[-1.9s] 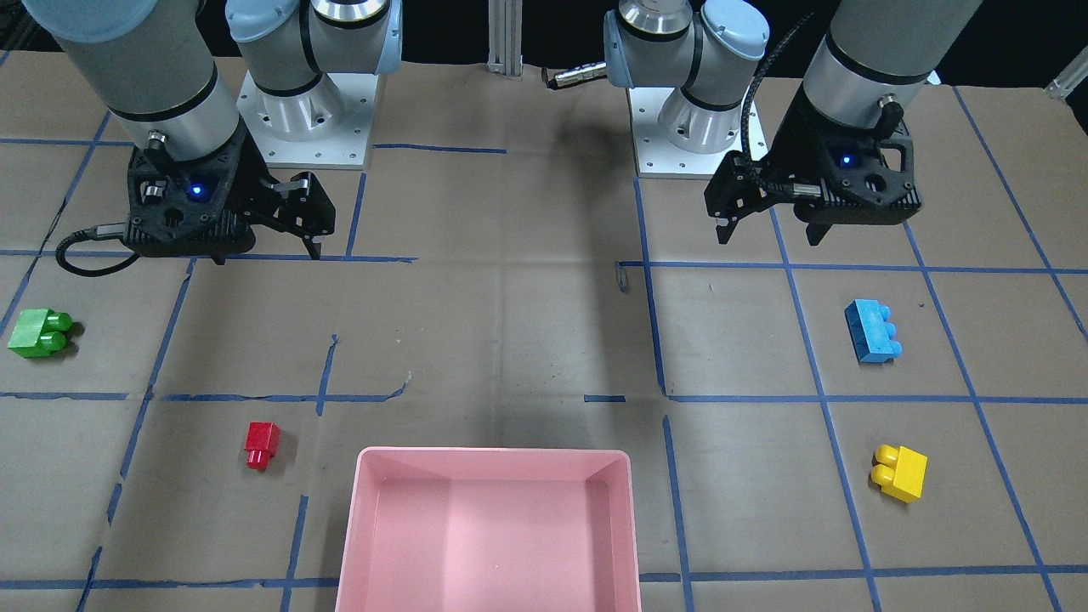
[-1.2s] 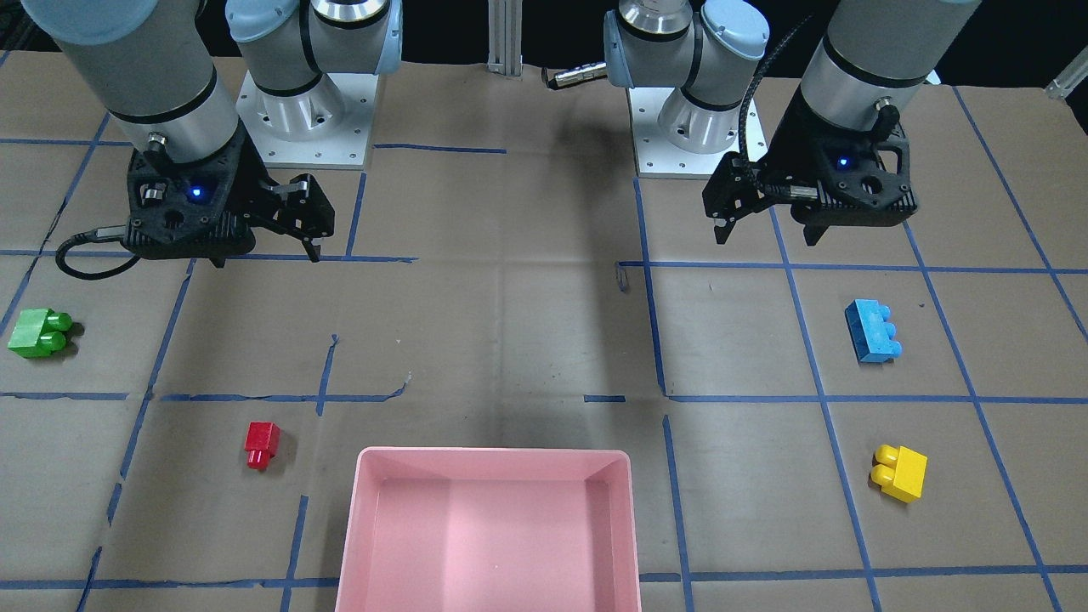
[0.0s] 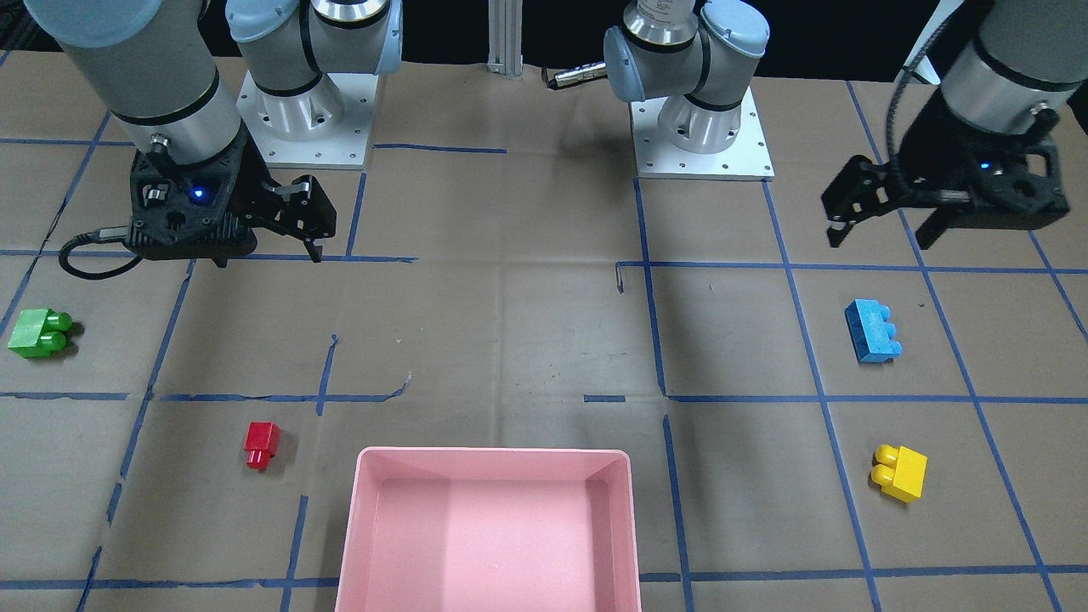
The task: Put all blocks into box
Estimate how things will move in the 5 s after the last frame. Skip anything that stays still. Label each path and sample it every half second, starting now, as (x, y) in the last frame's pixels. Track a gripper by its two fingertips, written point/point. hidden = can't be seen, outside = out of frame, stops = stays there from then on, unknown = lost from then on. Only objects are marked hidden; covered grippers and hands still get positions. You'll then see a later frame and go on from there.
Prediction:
blue block: (874, 330) (874, 330) (874, 330) (874, 330) (874, 330) (874, 330) (874, 330) (874, 330) (893, 332) (920, 339) (967, 363)
robot's left gripper: (923, 247)/(843, 246) (1065, 273)/(994, 275) (1028, 300)/(967, 304) (959, 327)/(906, 331) (921, 342)/(870, 345) (902, 341)/(852, 341) (906, 337)/(858, 336) (896, 340)/(854, 339) (894, 342)/(862, 342) (942, 348)/(907, 347) (1040, 353)/(995, 349)
robot's right gripper: (318, 259)/(233, 263) (301, 263)/(215, 270) (146, 270)/(57, 281) (43, 287)/outside (51, 303)/outside (45, 319)/outside (52, 336)/outside (56, 335)/outside (66, 334)/outside (73, 332)/(7, 335) (65, 334)/(20, 335)

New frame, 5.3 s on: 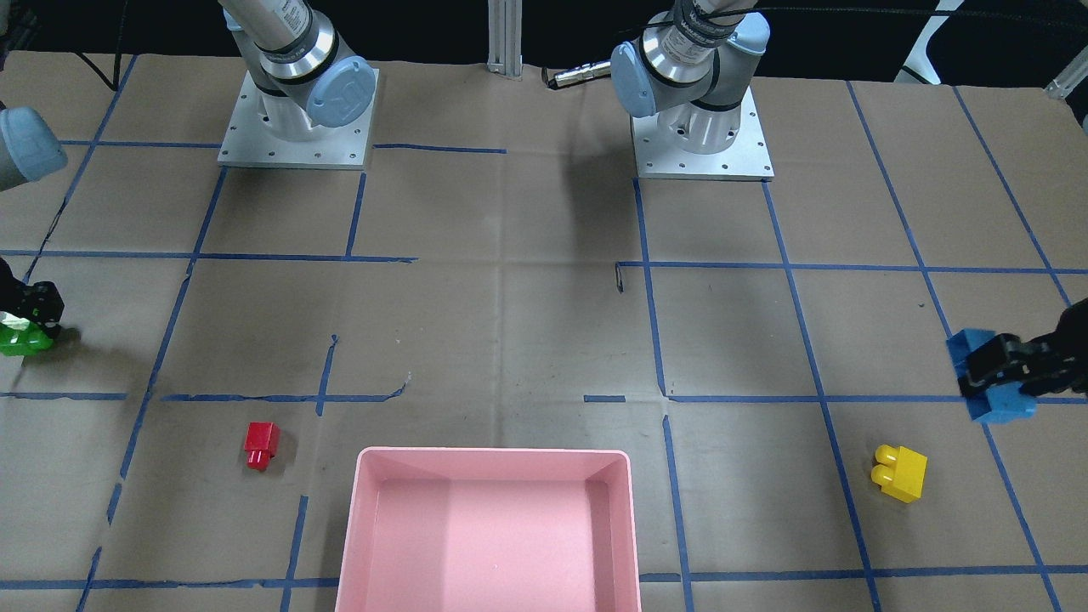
green block: (22, 335) (28, 367) (34, 399) (189, 428) (351, 467) (462, 515) (513, 515) (534, 512) stops
blue block: (991, 376) (813, 441) (634, 506) (579, 548) (587, 559) stops
robot's left gripper: (1001, 397)/(954, 393) (788, 477)/(735, 480) (616, 516)/(563, 526) (602, 549)/(550, 560) (659, 522)/(578, 541) (827, 474)/(741, 491) (978, 471)/(893, 472) (1070, 466)/(986, 432) (1016, 469)/(947, 426) (959, 486)/(896, 447) (925, 497)/(868, 461)
robot's right gripper: (48, 331)/(2, 333) outside outside (251, 424)/(194, 458) (369, 427)/(316, 459) (489, 489)/(442, 527) (528, 500)/(464, 555) (469, 493)/(391, 548) (297, 406)/(204, 437) (272, 414)/(187, 427) (270, 419)/(195, 421)

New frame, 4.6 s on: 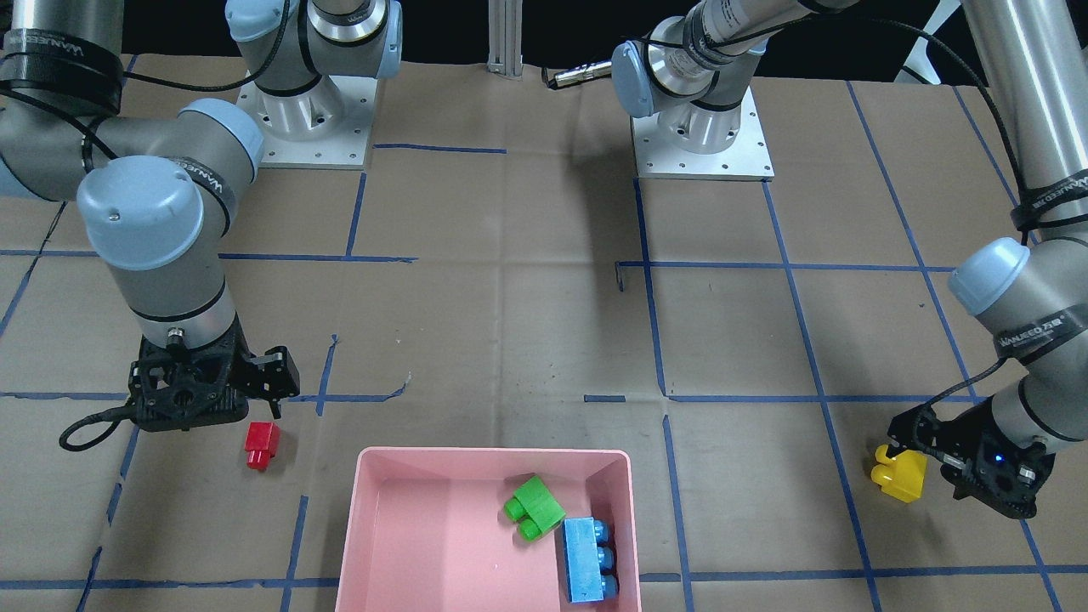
red block: (260, 444) (260, 444) (260, 444) (260, 444) (270, 447) (246, 449) (199, 450) (209, 459) (265, 475) (320, 491) (401, 518)
yellow block: (899, 471) (902, 475) (905, 479) (908, 483) (967, 471) (929, 480) (821, 503) (712, 527) (602, 552) (493, 576) (476, 580)
robot's left gripper: (952, 489)/(890, 451) (923, 496)/(866, 460) (916, 484)/(870, 455) (921, 485)/(884, 463) (978, 480)/(934, 459) (998, 464)/(947, 450) (864, 486)/(813, 488) (691, 519)/(642, 535) (597, 550)/(552, 570) (603, 534)/(531, 566) (730, 470)/(648, 492)
robot's right gripper: (275, 413)/(192, 424) (271, 420)/(197, 422) (292, 430)/(224, 431) (302, 432)/(238, 432) (294, 434)/(264, 435) (285, 438)/(260, 439) (233, 436)/(203, 442) (192, 434)/(158, 444) (264, 461)/(233, 473) (333, 469)/(304, 483) (449, 483)/(422, 496)

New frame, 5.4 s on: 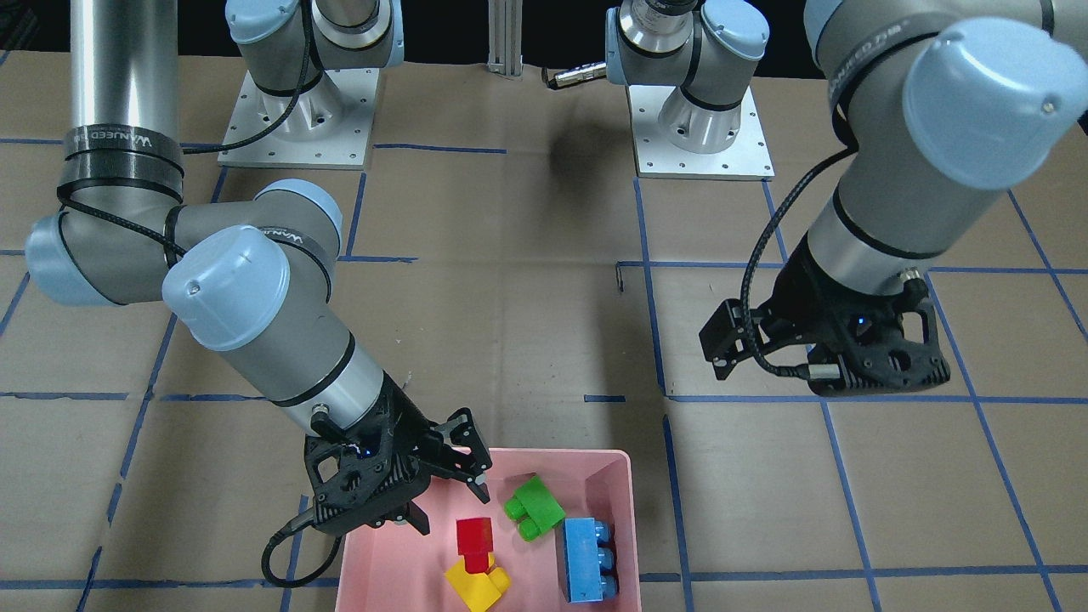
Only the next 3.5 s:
red block: (474, 542) (493, 539) stops
robot's left gripper: (805, 368)/(719, 373) (809, 285)/(723, 286) (801, 274)/(716, 272) stops
robot's right gripper: (481, 497)/(432, 522) (476, 491)/(399, 534) (429, 418)/(349, 454) (393, 224)/(314, 250) (363, 181)/(282, 189) (363, 189)/(282, 194) stops

